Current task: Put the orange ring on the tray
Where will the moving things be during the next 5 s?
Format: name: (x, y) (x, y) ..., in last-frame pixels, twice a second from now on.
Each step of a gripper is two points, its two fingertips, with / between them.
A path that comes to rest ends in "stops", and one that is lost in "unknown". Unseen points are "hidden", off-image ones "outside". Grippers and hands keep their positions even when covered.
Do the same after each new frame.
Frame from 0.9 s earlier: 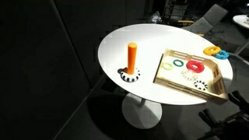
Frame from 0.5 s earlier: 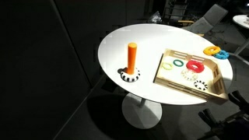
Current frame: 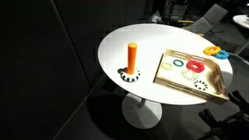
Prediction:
gripper: outside outside outside outside outside outside/(246, 26) outside/(232, 34) (242, 42)/(224, 41) (237, 47)/(220, 46) (232, 48)/(215, 48) (229, 48)/(212, 48)

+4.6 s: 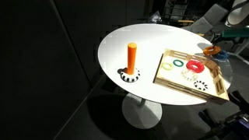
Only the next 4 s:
orange ring: (212, 51) (213, 50) (213, 50) (210, 43) (206, 39) (210, 51) (212, 63) (204, 66) (204, 66)
gripper: (230, 48)/(214, 48) (229, 49)/(212, 48) (224, 50)/(217, 50) (218, 43)/(214, 43) (213, 38)/(209, 38) (217, 44)/(212, 44) (234, 46)/(216, 47) outside/(229, 43) outside/(235, 30)

